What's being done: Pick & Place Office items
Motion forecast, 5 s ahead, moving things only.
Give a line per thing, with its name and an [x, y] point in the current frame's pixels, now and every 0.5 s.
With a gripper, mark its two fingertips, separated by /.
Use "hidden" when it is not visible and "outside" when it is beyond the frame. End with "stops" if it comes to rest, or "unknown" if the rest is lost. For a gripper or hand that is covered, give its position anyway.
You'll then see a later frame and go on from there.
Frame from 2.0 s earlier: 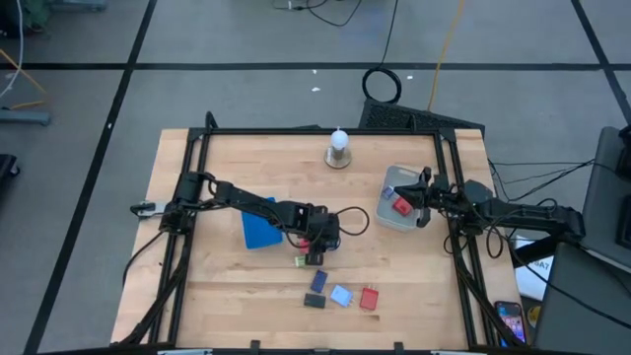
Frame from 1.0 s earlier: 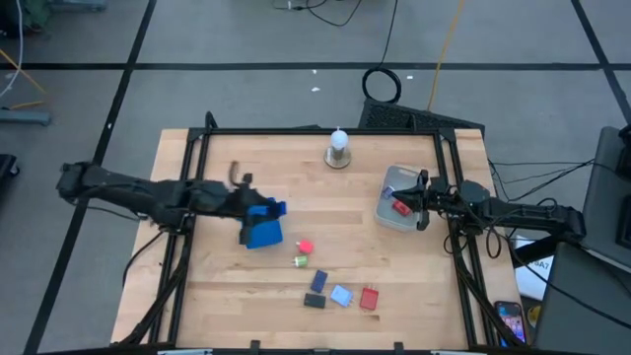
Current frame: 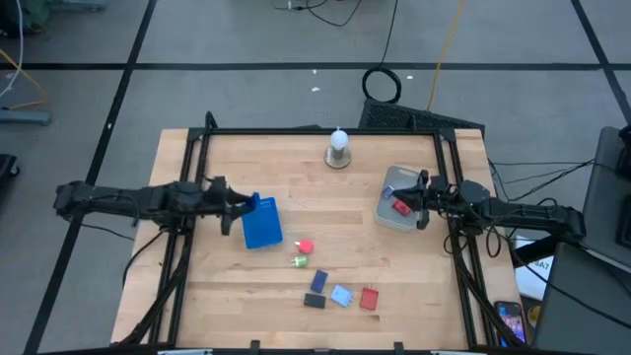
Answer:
small dark blue plug adapter: [254, 201] [263, 208] hidden hidden [261, 218] stops
robot's left gripper: [254, 200]/[255, 208] [263, 215]/[265, 223] [263, 215]/[265, 223] [262, 214]/[266, 225] [267, 206]/[270, 223] [249, 193]/[250, 194] [240, 191]/[240, 191] [243, 194]/[243, 195] stops
robot's right gripper: [392, 195]/[392, 194] [392, 194]/[392, 194] [392, 195]/[392, 195] [392, 195]/[392, 195] [392, 196]/[392, 195] [392, 196]/[392, 196] [392, 196]/[392, 196] [391, 199]/[391, 198] [383, 212]/[383, 212] [364, 268]/[363, 266] [363, 300]/[364, 280]

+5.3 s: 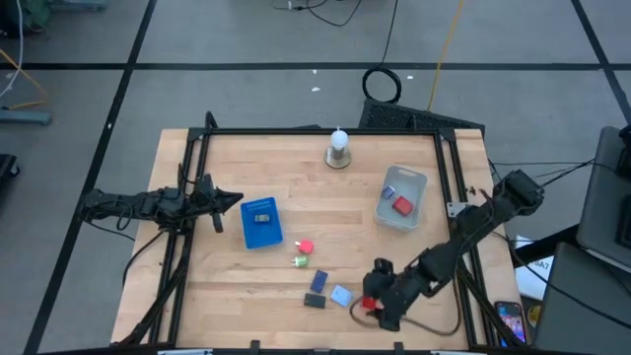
red charger: [369, 298] hidden hidden hidden hidden [376, 285] [374, 283] [376, 285] [375, 284] [374, 277] [383, 252]
robot's right gripper: [366, 316]/[365, 294] [363, 306]/[364, 291] [370, 305]/[373, 288] [367, 310]/[371, 286] [380, 290]/[386, 268] [382, 291]/[374, 268] [378, 293]/[361, 279] [386, 292]/[368, 279] [384, 288]/[365, 276] [380, 291]/[366, 281] [367, 289]/[359, 277]

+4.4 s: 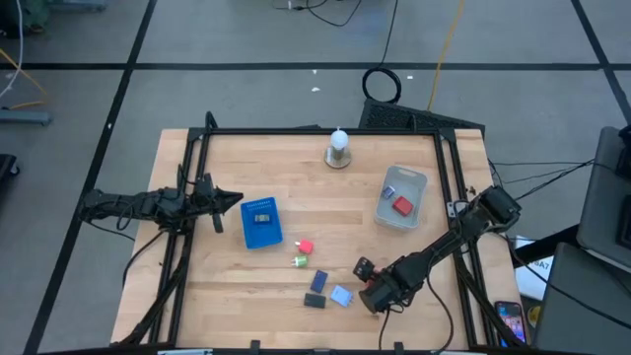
red charger: [373, 282] [381, 257] [390, 232] [396, 210] [397, 201] [398, 192] hidden hidden hidden hidden [401, 196]
robot's right gripper: [380, 291]/[364, 280] [370, 289]/[362, 278] [369, 258]/[364, 242] [399, 218]/[396, 204] [399, 218]/[397, 205] [395, 199]/[398, 187] [398, 193]/[405, 182] [399, 191]/[406, 181] [396, 195]/[402, 185] [395, 200]/[402, 185] [383, 192]/[388, 179]

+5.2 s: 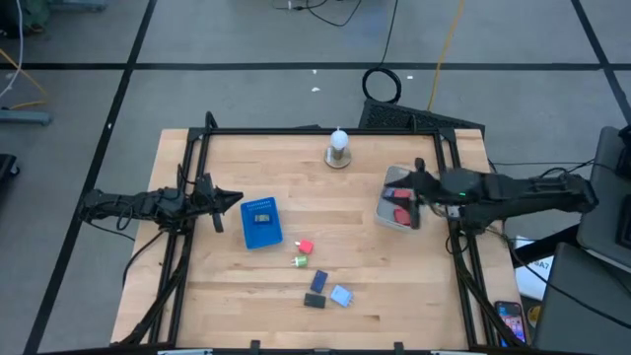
robot's left gripper: [242, 194]/[243, 196] [243, 195]/[243, 196] [243, 195]/[243, 196] [243, 195]/[243, 196] [254, 202]/[255, 204] [300, 239]/[300, 241] [316, 268]/[315, 273] [325, 267]/[316, 289] [323, 269]/[313, 292] [326, 267]/[317, 288] [325, 274]/[316, 290]
robot's right gripper: [385, 195]/[386, 185] [403, 195]/[403, 194] [400, 204]/[400, 204] [394, 209]/[394, 209] [395, 206]/[395, 206] [395, 205]/[395, 205] [395, 206]/[395, 206] stops

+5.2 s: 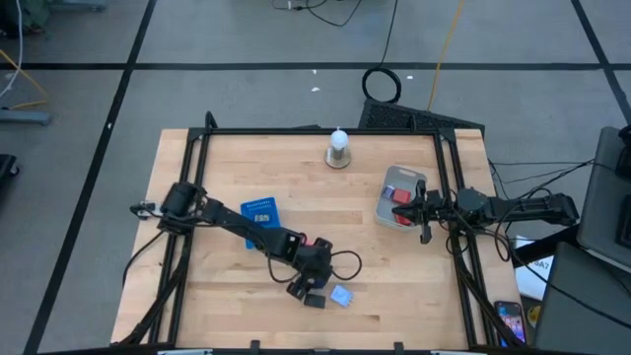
long navy blue charger: [318, 279] [314, 252] [279, 217] [255, 217] [248, 215] [254, 214] [261, 217] [267, 221] [266, 225] stops
robot's left gripper: [328, 269]/[319, 285] [318, 243]/[311, 264] [280, 204]/[280, 228] [259, 207]/[258, 228] [251, 206]/[249, 225] [257, 206]/[258, 225] [264, 214]/[264, 231] [264, 217]/[263, 234] [266, 215]/[265, 236] [267, 210]/[266, 233] [256, 205]/[256, 212]

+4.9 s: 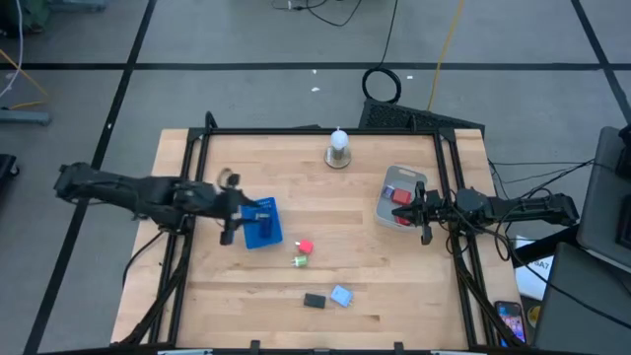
robot's left gripper: [262, 206]/[261, 219] [241, 211]/[241, 211] stops
robot's right gripper: [393, 213]/[393, 213] [393, 213]/[393, 213] [393, 212]/[393, 212] [392, 211]/[392, 210] [392, 206]/[392, 206] [366, 228]/[366, 228] [347, 261]/[347, 261] [336, 287]/[339, 278] [336, 304]/[341, 284] [339, 302]/[343, 287] [334, 301]/[340, 281]

